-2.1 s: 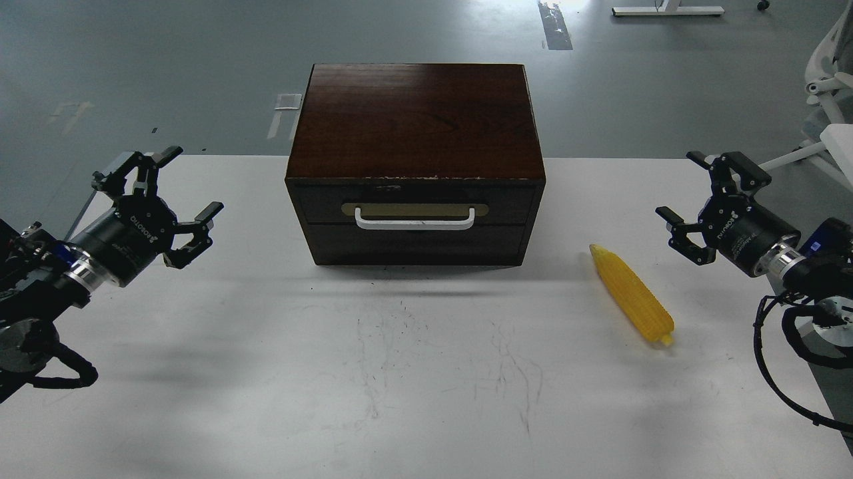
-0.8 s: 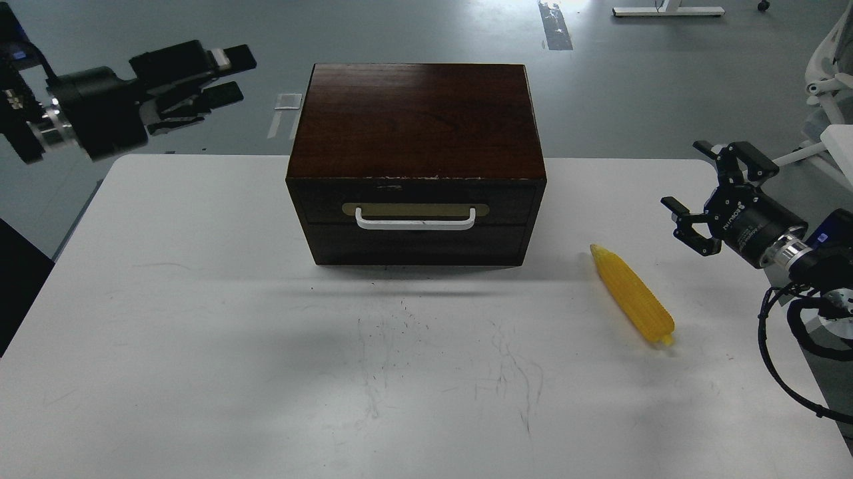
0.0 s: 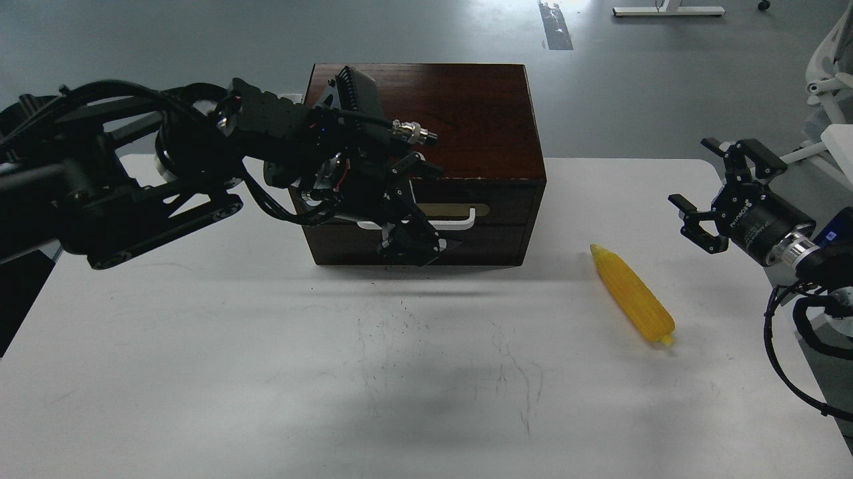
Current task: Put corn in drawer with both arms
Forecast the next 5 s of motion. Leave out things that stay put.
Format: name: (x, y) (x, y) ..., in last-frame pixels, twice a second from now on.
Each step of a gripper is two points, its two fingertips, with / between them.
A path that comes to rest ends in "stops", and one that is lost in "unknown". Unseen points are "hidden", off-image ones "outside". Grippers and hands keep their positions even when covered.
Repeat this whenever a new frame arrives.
wooden drawer with white handle: (416, 204) (416, 204) (416, 204) (416, 204) (416, 204) (416, 210) (416, 222) (416, 232) stops
robot's left gripper: (457, 240)/(440, 177) (460, 264)/(447, 204) (452, 259)/(438, 202) (434, 265)/(420, 210) (429, 276)/(417, 222) (442, 298)/(434, 240) (444, 329)/(443, 267) (445, 337)/(447, 272) (450, 316)/(451, 248) (452, 142)/(423, 137) (212, 39)/(239, 106)
robot's right gripper: (709, 143)/(677, 195) (723, 141)/(689, 193) (726, 141)/(692, 193) (727, 143)/(693, 195) (727, 144)/(693, 196) (726, 145)/(692, 197) (724, 146)/(691, 197) (728, 145)/(695, 197) (732, 143)/(698, 195) (737, 144)/(703, 196) (727, 156)/(702, 208)

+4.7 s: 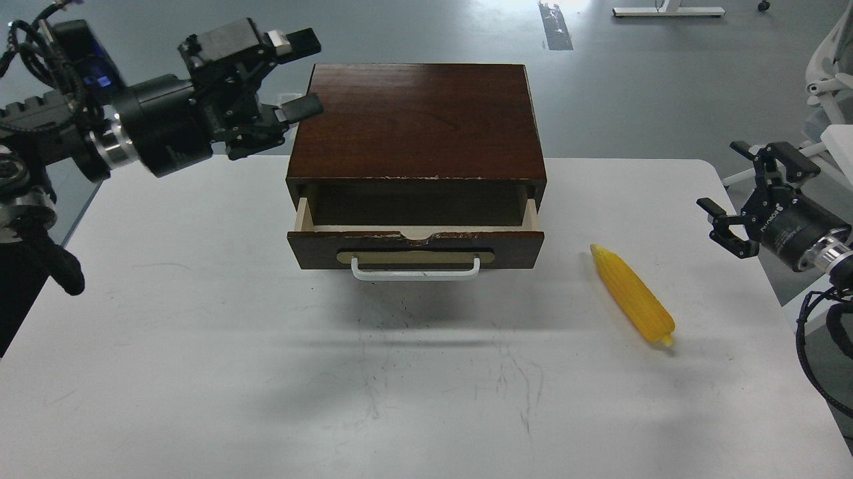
yellow corn cob: (633, 294) (633, 294) (633, 294) (633, 294) (633, 294) (636, 262) (563, 146) (456, 134) (403, 188) (410, 205) (415, 220)
robot's left gripper: (325, 33)/(330, 92) (187, 96)/(218, 156) (173, 118)/(214, 171) (178, 123)/(219, 175) (173, 120)/(214, 173) (172, 120)/(212, 172) (167, 113)/(209, 166) (150, 107)/(193, 161) (141, 103)/(185, 157) stops
robot's right gripper: (738, 146)/(705, 199) (720, 158)/(703, 210) (667, 223)/(695, 246) (642, 272)/(682, 267) (625, 296)/(648, 290) (636, 278)/(641, 277) (605, 106)/(612, 102) (437, 139)/(442, 128) (409, 198)/(410, 186) (424, 217)/(426, 191) (425, 224)/(428, 186)

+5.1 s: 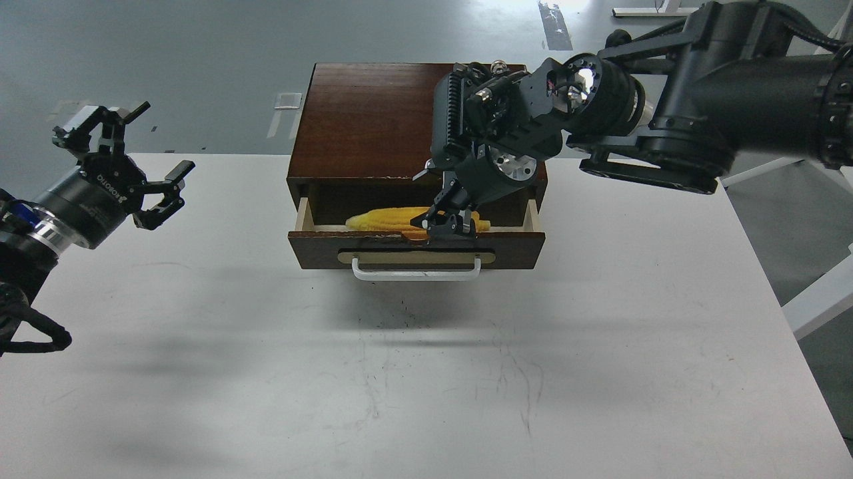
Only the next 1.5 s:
yellow corn cob: (416, 224) (427, 199) (429, 203) (427, 220)
robot's left gripper: (139, 99)/(184, 154) (136, 95)/(182, 150) (142, 98)/(188, 153) (162, 109)/(206, 162)
robot's right gripper: (425, 226)/(429, 183) (413, 184)/(428, 124) (508, 42)/(545, 51) (619, 88)/(611, 136)

